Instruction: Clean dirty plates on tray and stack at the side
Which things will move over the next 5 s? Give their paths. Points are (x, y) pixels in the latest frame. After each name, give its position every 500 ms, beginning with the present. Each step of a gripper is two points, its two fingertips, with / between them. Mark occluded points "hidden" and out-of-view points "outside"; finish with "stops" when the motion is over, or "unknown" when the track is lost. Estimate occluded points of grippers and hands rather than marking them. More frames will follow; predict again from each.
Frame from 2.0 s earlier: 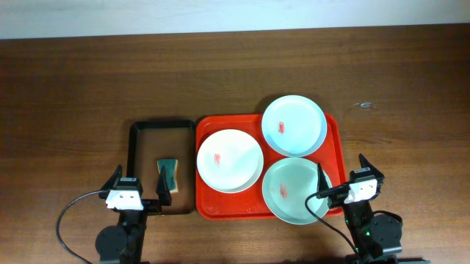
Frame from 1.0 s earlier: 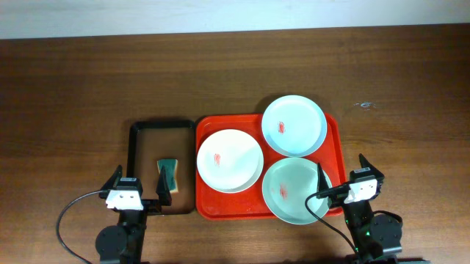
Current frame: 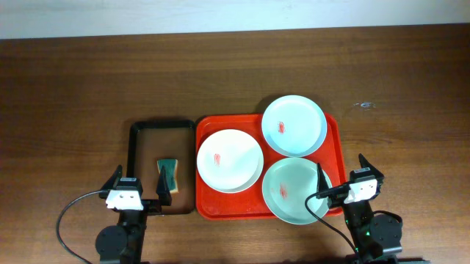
green and yellow sponge: (167, 176) (167, 176) (167, 176) (167, 176) (167, 176) (167, 176) (167, 176) (167, 176) (167, 176) (168, 176) (178, 165)
robot's left gripper: (122, 166)/(162, 167) (99, 163)/(150, 170) (139, 141)/(154, 140) (153, 160)/(161, 159) (152, 162)/(164, 160) (152, 162)/(165, 160) (152, 162)/(165, 160) (152, 169)/(162, 167) (161, 172)/(169, 170) (165, 180)/(172, 178) (169, 179)/(169, 179)
robot's right gripper: (320, 164)/(359, 156) (336, 160)/(381, 151) (281, 121)/(292, 122) (272, 137)/(284, 137) (266, 145)/(276, 145) (259, 153)/(265, 154) (261, 157)/(266, 158) stops

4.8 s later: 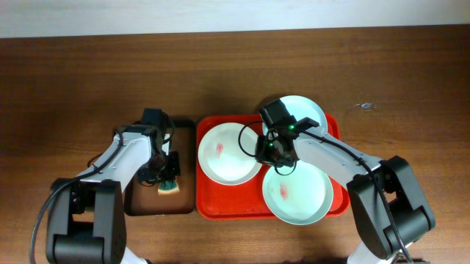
green and yellow sponge: (168, 177) (192, 148) (214, 148) (217, 150) (221, 152) (221, 154) (220, 155) (222, 153) (225, 152) (228, 150) (228, 154)
robot's left gripper: (165, 180)/(172, 179) (170, 140)/(170, 140) (215, 147)/(215, 147) (223, 150)/(223, 150) (222, 149)/(222, 149) (220, 134)/(220, 134) (220, 156)/(220, 156) (225, 151)/(225, 151) (226, 153)/(226, 153) (236, 161)/(236, 161) (218, 160)/(218, 160)

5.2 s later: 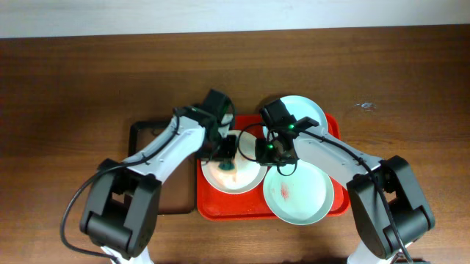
white plate: (234, 162) (232, 162) (232, 162) (232, 162) (232, 162) (232, 162) (212, 143) (191, 124) (171, 106) (173, 106) (186, 112)
green and yellow sponge: (228, 157) (228, 155) (207, 147) (169, 166) (170, 175) stops
robot's left gripper: (228, 163)/(228, 163) (231, 164)/(231, 164) (228, 165)/(228, 165) (169, 166)/(169, 166) (142, 162)/(161, 157) (104, 154)/(139, 136) stops
robot's right gripper: (260, 160)/(266, 160) (264, 160)/(264, 160) (263, 160)/(264, 160) (263, 160)/(263, 160) (263, 160)/(263, 160) (263, 160)/(263, 160) (264, 162)/(264, 162) (249, 129)/(249, 129) (203, 96)/(204, 96) (176, 83)/(176, 83) (208, 101)/(208, 101)

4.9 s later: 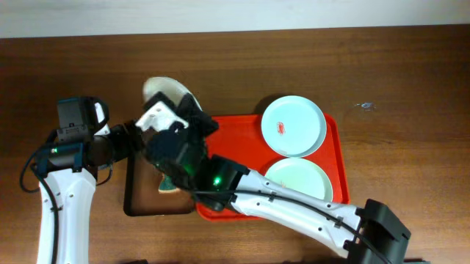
white plate: (174, 107) (232, 130) (255, 139) (254, 139) (302, 138) (362, 137) (387, 136) stops
pale green plate: (297, 191) (297, 191) (297, 191) (297, 191) (297, 191) (297, 191) (297, 191) (292, 191) (233, 173) stops
robot's right gripper: (184, 91)/(184, 91) (321, 91)/(321, 91) (277, 137)/(295, 135) (284, 135)/(289, 135) (297, 112)/(297, 112) (405, 152)/(405, 152) (340, 160)/(353, 167) (325, 194)/(326, 195) (258, 168)/(270, 170) (261, 159)/(269, 157) (265, 166)/(265, 166)

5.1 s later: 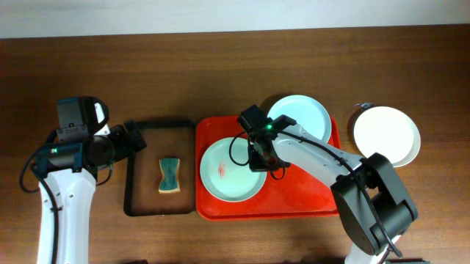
green and yellow sponge: (170, 175) (170, 175) (170, 175) (170, 175) (170, 175) (170, 175) (165, 154) (175, 139) (210, 152) (222, 164) (214, 167)
robot's left gripper: (104, 154)/(139, 136) (104, 154)/(139, 136) (112, 154)/(144, 137) (163, 177)/(175, 176) (165, 172)/(174, 171) (167, 177)/(175, 177) (162, 144)/(162, 144) (171, 149)/(171, 149) (221, 156)/(221, 156) (219, 163)/(219, 163) (214, 164)/(214, 164)
robot's right gripper: (266, 165)/(266, 165) (270, 166)/(280, 166) (270, 166)/(280, 166) (270, 165)/(280, 165) (270, 166)/(280, 165) (272, 166)/(278, 166) (260, 167)/(263, 167) (268, 170)/(268, 170) (268, 170)/(268, 170) (266, 171)/(266, 171) (264, 169)/(264, 169)

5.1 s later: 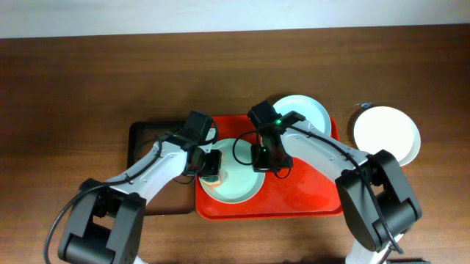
green and yellow sponge: (211, 168) (214, 167) (221, 167) (227, 167) (227, 160) (218, 165) (205, 163) (183, 170) (162, 176) stops
robot's left gripper: (213, 169)/(213, 169) (216, 170)/(216, 170) (216, 152)/(216, 152) (225, 169)/(225, 169) (216, 158)/(216, 158) (233, 169)/(233, 169) (229, 167)/(229, 167) (176, 162)/(176, 162) (161, 177)/(162, 177) (146, 173)/(180, 167) (130, 142)/(167, 135)

